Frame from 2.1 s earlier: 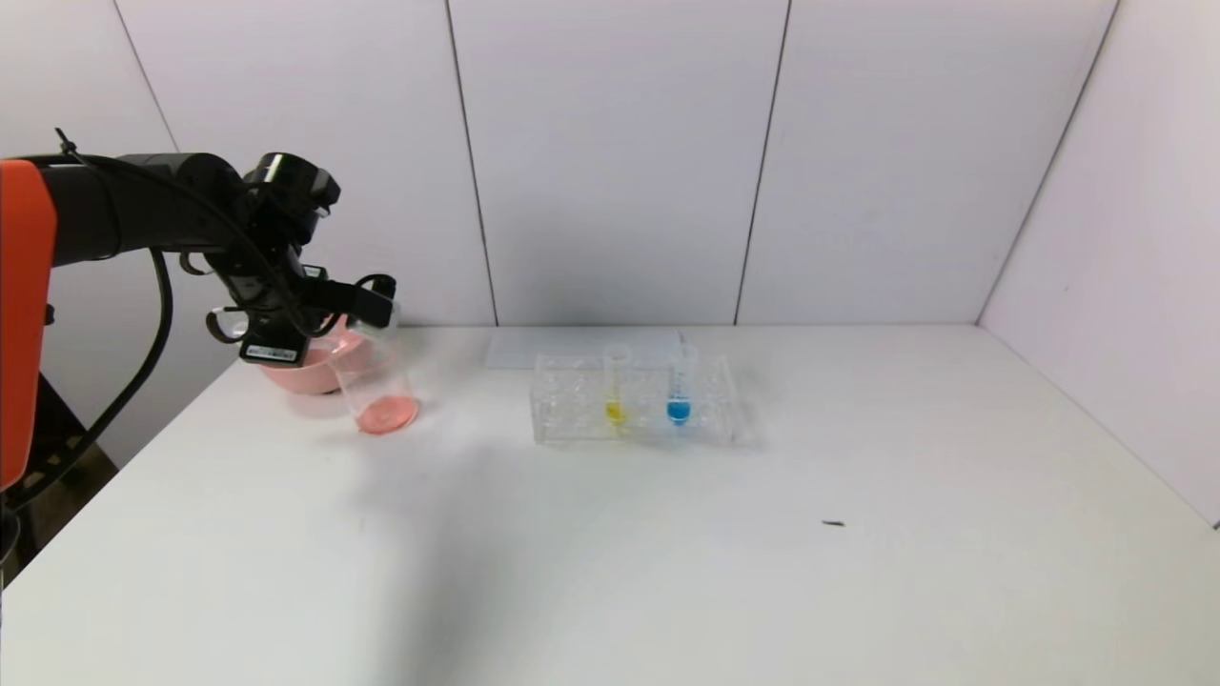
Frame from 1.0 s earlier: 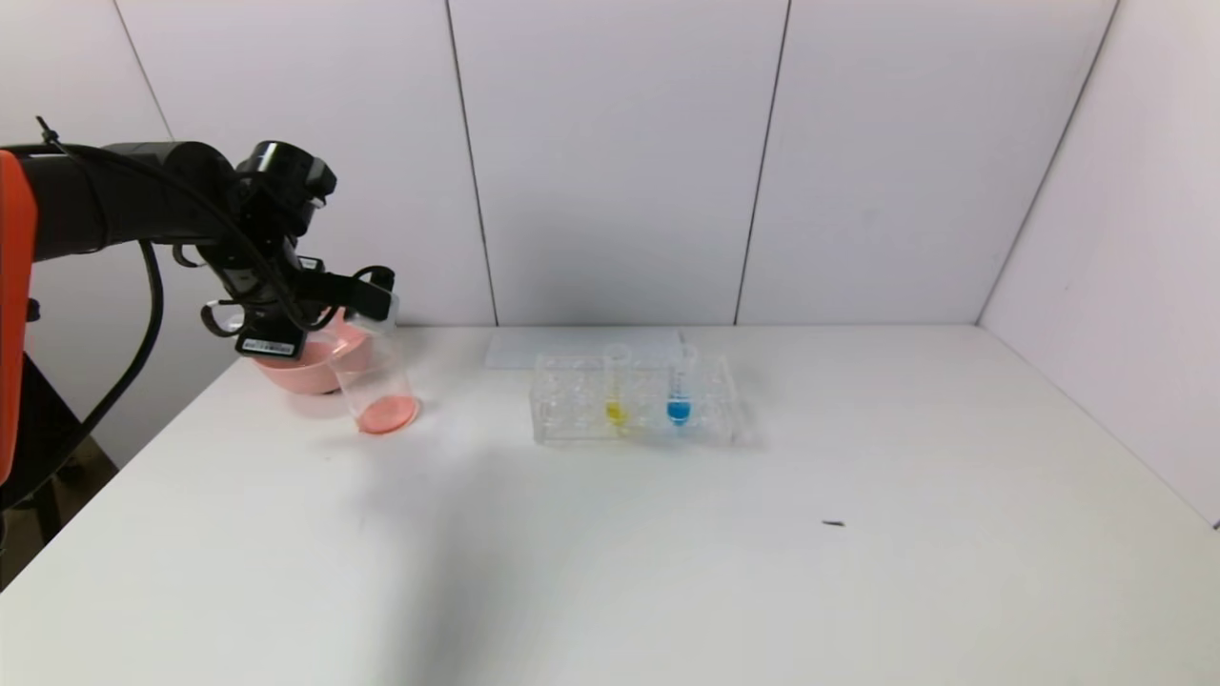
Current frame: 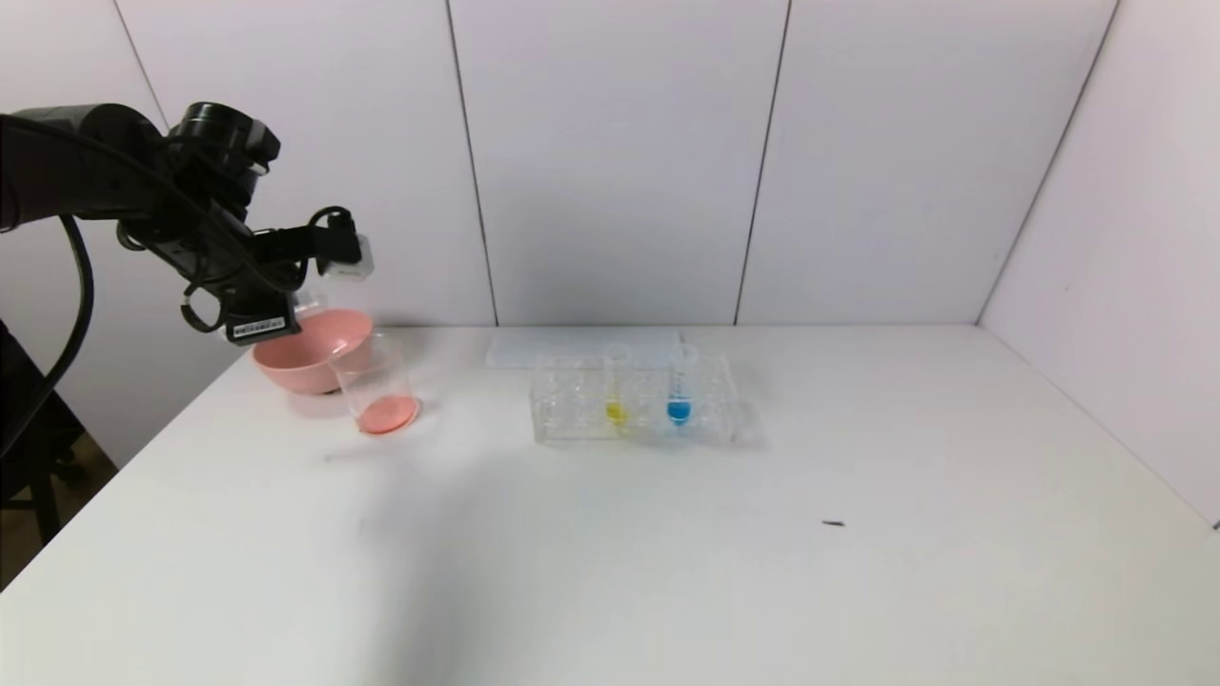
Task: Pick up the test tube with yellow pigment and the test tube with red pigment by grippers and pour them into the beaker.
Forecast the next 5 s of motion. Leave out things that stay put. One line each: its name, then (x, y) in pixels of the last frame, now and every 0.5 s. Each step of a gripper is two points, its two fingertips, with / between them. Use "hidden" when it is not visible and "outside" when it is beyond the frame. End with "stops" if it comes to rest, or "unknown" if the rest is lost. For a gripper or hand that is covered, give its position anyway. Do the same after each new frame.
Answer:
empty clear test tube: (278, 311) (254, 311) (242, 300) (247, 289) (260, 283) (274, 277) (283, 279) (287, 285) (291, 296) (302, 312) (315, 330)
robot's left gripper: (294, 308)/(297, 326) (276, 297)/(284, 312) (259, 287)/(272, 298) (261, 269)/(276, 276) (272, 259)/(288, 263) (277, 259)/(293, 262) (287, 261)/(303, 262) (289, 269)/(305, 270) (295, 284)/(310, 284) (295, 299)/(309, 299) (295, 311)/(312, 310)

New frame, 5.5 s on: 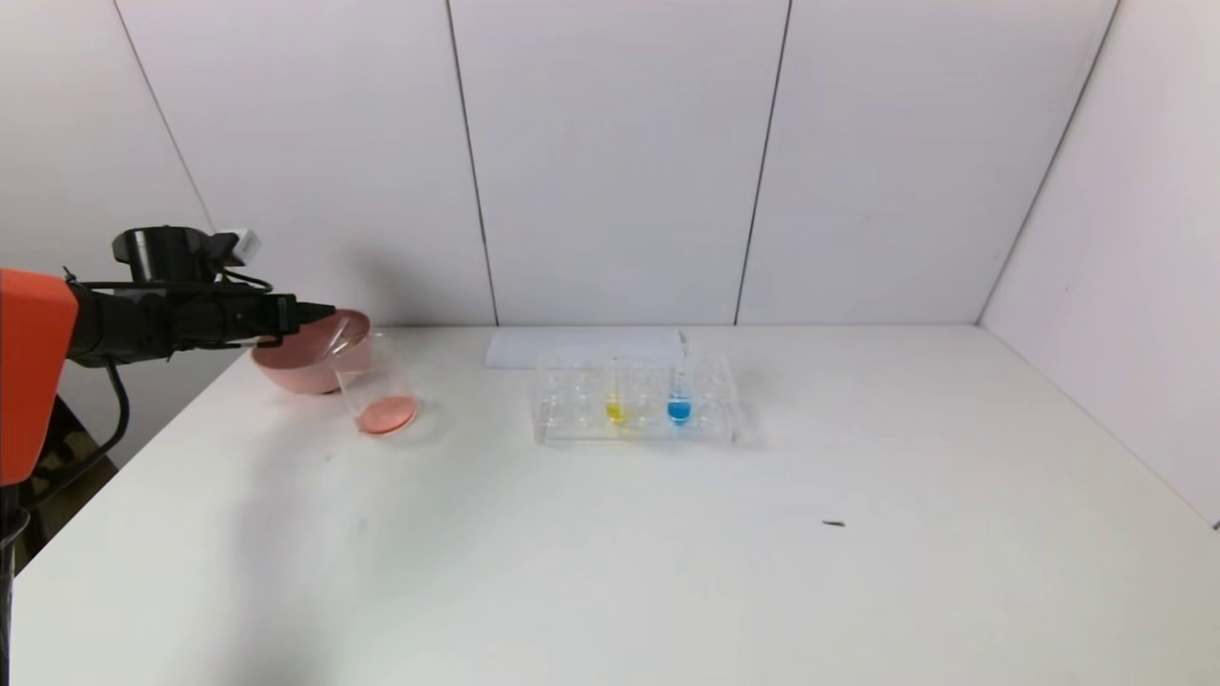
robot's left gripper: (276, 311)/(329, 310) (264, 296)/(325, 295) (255, 277)/(321, 277) (270, 261)/(339, 264) (264, 255)/(338, 262) (205, 255)/(295, 263) (172, 263)/(271, 276) (198, 287)/(293, 309) (263, 323)/(349, 356) (325, 344)/(404, 382) (400, 345)/(474, 378)

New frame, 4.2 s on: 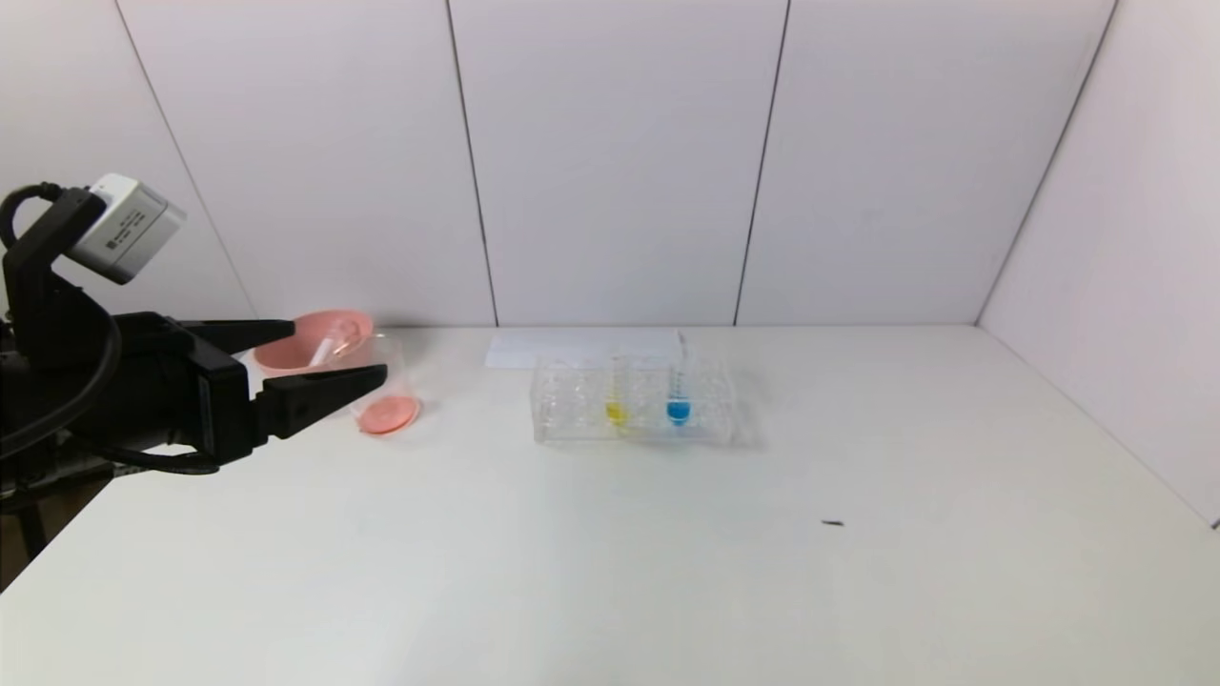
robot's left gripper: (289, 334)/(371, 370) (355, 340)/(432, 378) (426, 344)/(500, 371) (472, 351)/(548, 373) (508, 355)/(584, 376) (542, 361)/(616, 385) (568, 370)/(639, 392) (575, 363)/(645, 383) (579, 361)/(648, 380) (585, 362)/(644, 379) (608, 370)/(624, 375)

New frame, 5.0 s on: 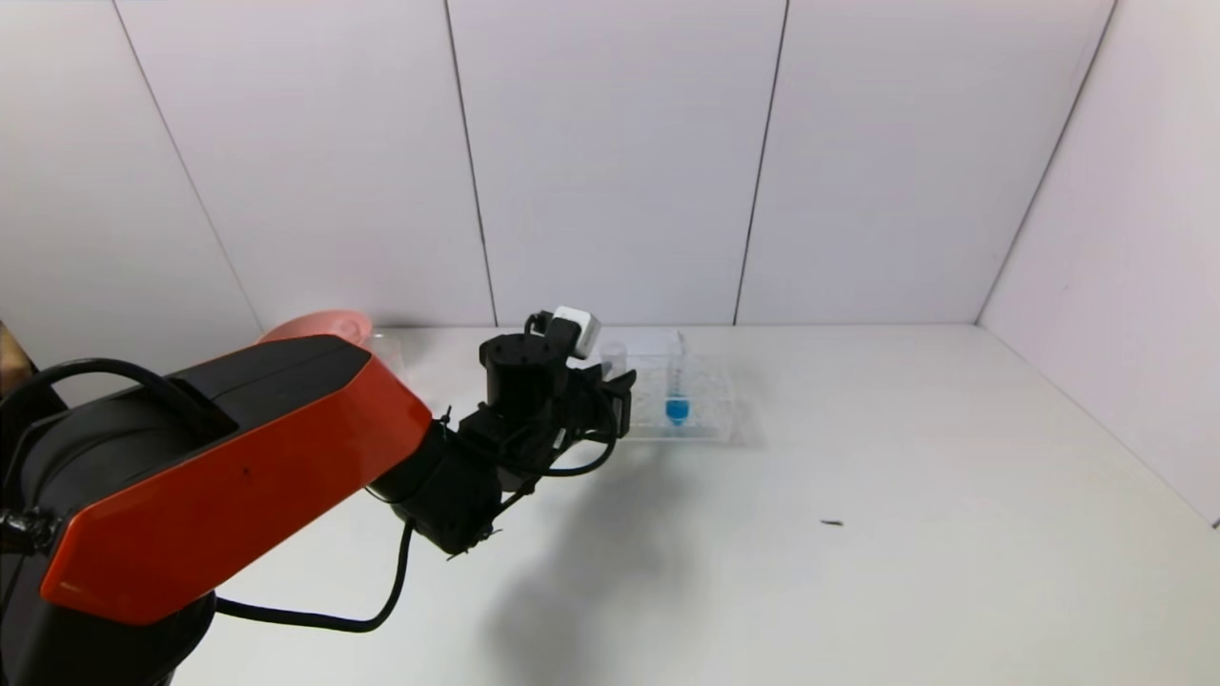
test tube with yellow liquid: (614, 383) (614, 383) (615, 380) (614, 374) (610, 362) (606, 342) (594, 323) (557, 300) (490, 281) (429, 271) (373, 264)
robot's left gripper: (608, 370)/(624, 375) (608, 371)/(624, 376) (610, 368)/(625, 373) (608, 358)/(623, 364) (608, 346)/(625, 351) (607, 327)/(624, 333) (593, 309)/(611, 315) (553, 287)/(572, 293) (483, 266)/(503, 271) (419, 241)/(438, 244) (358, 237)/(378, 239)

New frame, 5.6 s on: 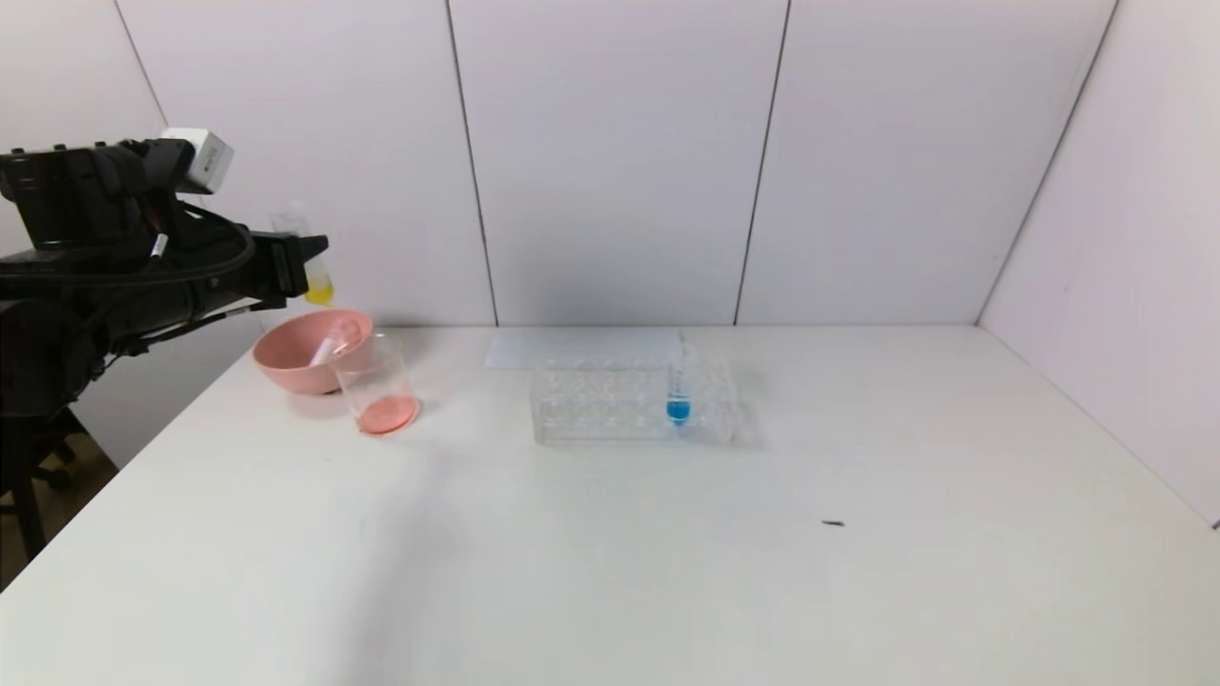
test tube with yellow liquid: (305, 255) (274, 268) (266, 289) (271, 300) (283, 313) (292, 319) (293, 323) (284, 327) (277, 328) (271, 329) (266, 330)
robot's left gripper: (298, 241)/(317, 243) (268, 255)/(287, 256) (262, 276)/(280, 279) (271, 289)/(288, 293) (284, 297)/(300, 302) (297, 305)/(311, 311) (299, 310)/(312, 318) (290, 308)/(302, 317) (286, 319)/(296, 330) (282, 320)/(292, 332) (276, 319)/(284, 333)

